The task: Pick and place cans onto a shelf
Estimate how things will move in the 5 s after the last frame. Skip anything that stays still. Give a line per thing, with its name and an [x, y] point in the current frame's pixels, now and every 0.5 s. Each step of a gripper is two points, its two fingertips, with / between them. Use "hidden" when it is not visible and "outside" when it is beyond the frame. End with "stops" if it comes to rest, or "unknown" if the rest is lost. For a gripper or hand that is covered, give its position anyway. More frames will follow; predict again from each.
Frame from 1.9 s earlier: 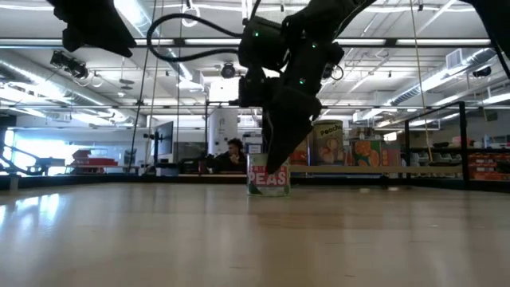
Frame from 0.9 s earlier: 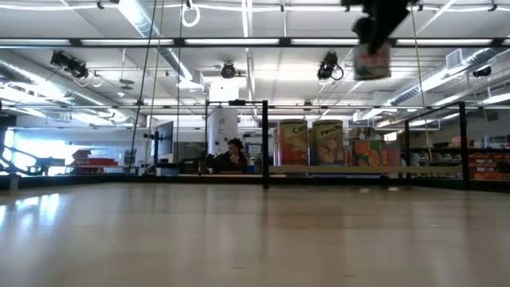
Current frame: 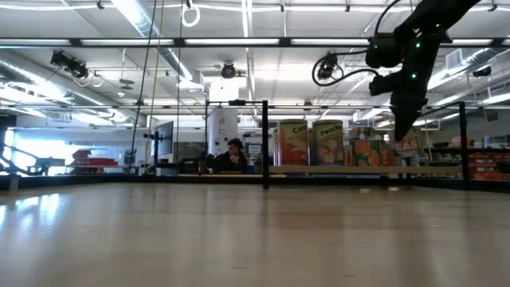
green peas can: [403, 144] [398, 151] [394, 154] [395, 154] [399, 154] [405, 154] [406, 154] stops
robot's right gripper: [397, 140]/[399, 136] [387, 144]/[392, 141] [399, 147]/[404, 143] [389, 127]/[397, 125] [397, 147]/[399, 146] [405, 146]/[405, 146] [406, 140]/[406, 140] [416, 145]/[416, 145] [398, 132]/[398, 132] [356, 15]/[356, 15] outside

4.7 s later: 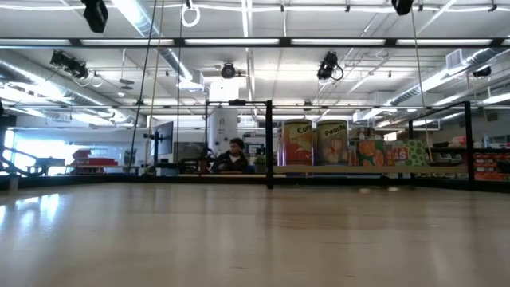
robot's left gripper: outside outside outside outside outside outside outside outside outside [97, 0]/outside [104, 28]/[101, 25]
robot's right gripper: outside outside outside outside outside outside outside outside [388, 30]/[386, 33] [392, 43]/[391, 45] [389, 76]/[388, 78]

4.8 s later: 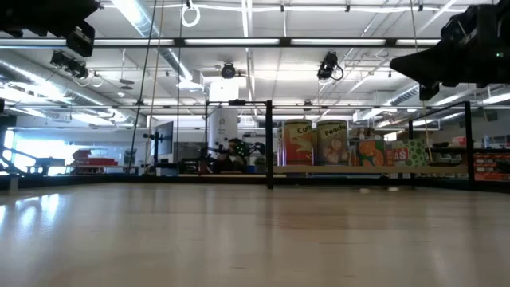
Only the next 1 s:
robot's left gripper: [97, 5]/[94, 3] [102, 54]/[98, 52] [104, 51]/[101, 49]

